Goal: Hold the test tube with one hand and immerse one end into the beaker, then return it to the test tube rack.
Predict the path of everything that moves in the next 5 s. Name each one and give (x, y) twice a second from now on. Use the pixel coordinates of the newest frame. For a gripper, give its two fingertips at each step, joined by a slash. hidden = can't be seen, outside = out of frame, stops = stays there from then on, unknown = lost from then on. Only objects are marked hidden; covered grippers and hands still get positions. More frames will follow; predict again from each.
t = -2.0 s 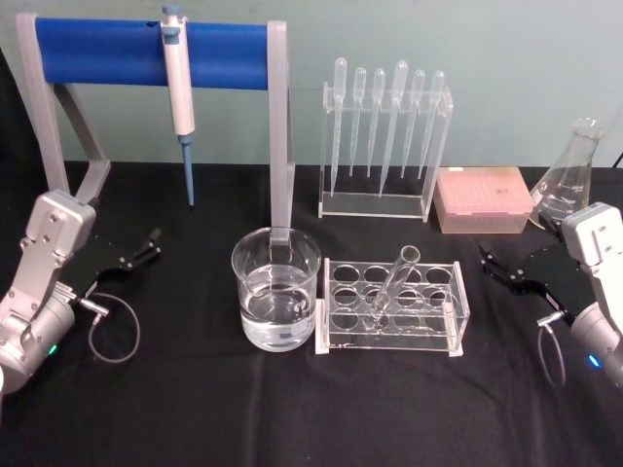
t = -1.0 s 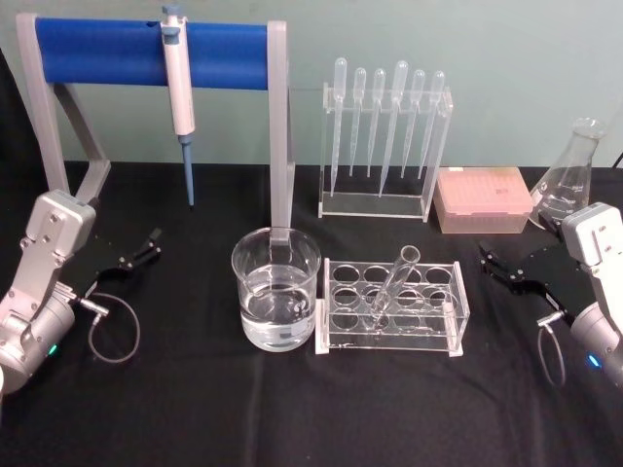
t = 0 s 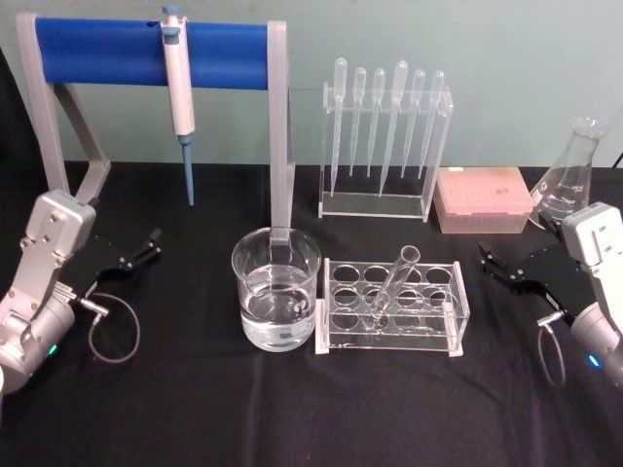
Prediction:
glass test tube: (391, 288) (391, 288) (391, 288) (391, 288) (391, 288) (391, 288) (391, 288) (391, 288) (394, 279) (397, 268) (400, 256)
robot's right gripper: (485, 250)/(540, 221) (487, 226)/(546, 193) (479, 260)/(531, 216) (439, 320)/(473, 262) (403, 313)/(433, 256) (383, 296)/(414, 244) (368, 292)/(400, 241) (371, 287)/(398, 244) (379, 275)/(392, 255) (383, 272)/(390, 260) (385, 247)/(392, 235)

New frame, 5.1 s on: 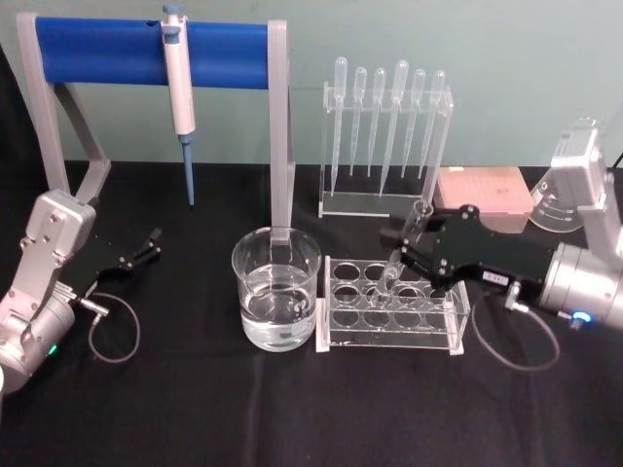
glass test tube: (401, 254) (401, 225) (399, 208) stops
robot's right gripper: (386, 238)/(393, 225) (386, 207)/(392, 195) (383, 191)/(389, 177) stops

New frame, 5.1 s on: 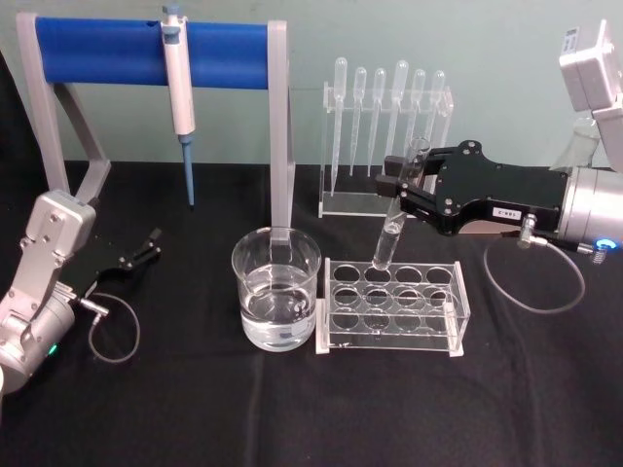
glass test tube: (400, 204) (400, 204) (400, 204) (400, 204) (383, 184) (339, 165) (305, 177) (293, 207) (287, 238) (286, 251) (287, 260)
robot's right gripper: (383, 188)/(389, 174) (383, 188)/(389, 174) (383, 188)/(389, 174) (383, 188)/(389, 174) (373, 167)/(379, 153) (312, 143)/(318, 128) (281, 160)/(287, 146) (270, 194)/(275, 180) (265, 229)/(270, 215) (267, 249)/(272, 236) (267, 259)/(272, 245)

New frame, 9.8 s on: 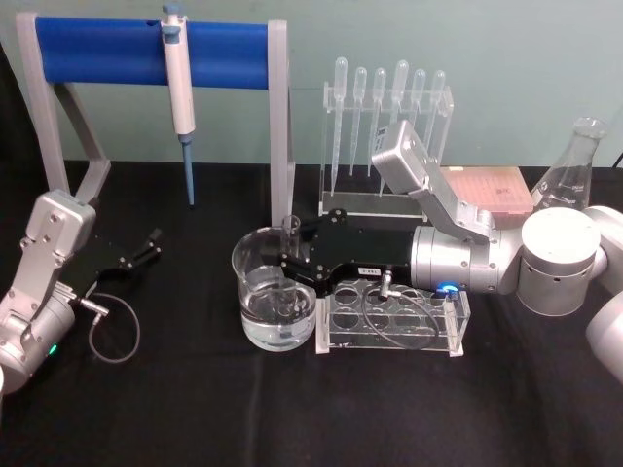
glass test tube: (288, 268) (288, 268) (288, 268) (288, 265) (289, 250) (300, 226) (326, 208) (370, 227) (404, 251) (408, 257) (401, 271)
robot's right gripper: (268, 259)/(273, 245) (268, 259)/(273, 245) (268, 259)/(273, 245) (268, 259)/(273, 245) (270, 240)/(275, 226) (266, 214)/(270, 197) (296, 188)/(301, 170) (358, 216)/(363, 198) (392, 239)/(398, 223) (394, 244)/(400, 229) (384, 259)/(391, 244)

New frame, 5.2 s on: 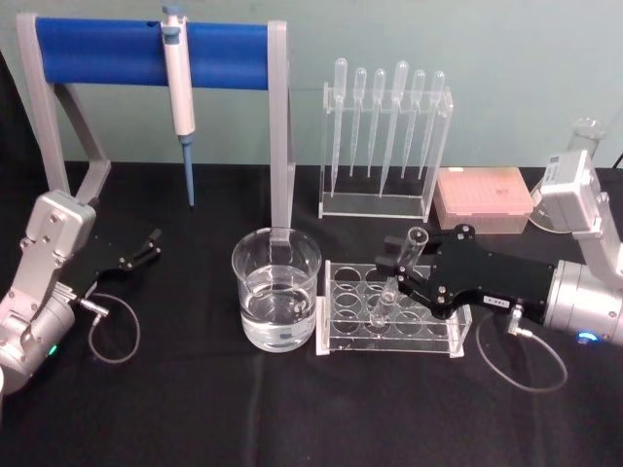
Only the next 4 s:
robot's right gripper: (382, 267)/(388, 252) (383, 271)/(389, 257) (380, 276)/(387, 263) (375, 283)/(388, 253) (384, 253)/(420, 197) (443, 193)/(502, 158) (469, 216)/(534, 194) (465, 236)/(527, 215) (465, 236)/(527, 215)

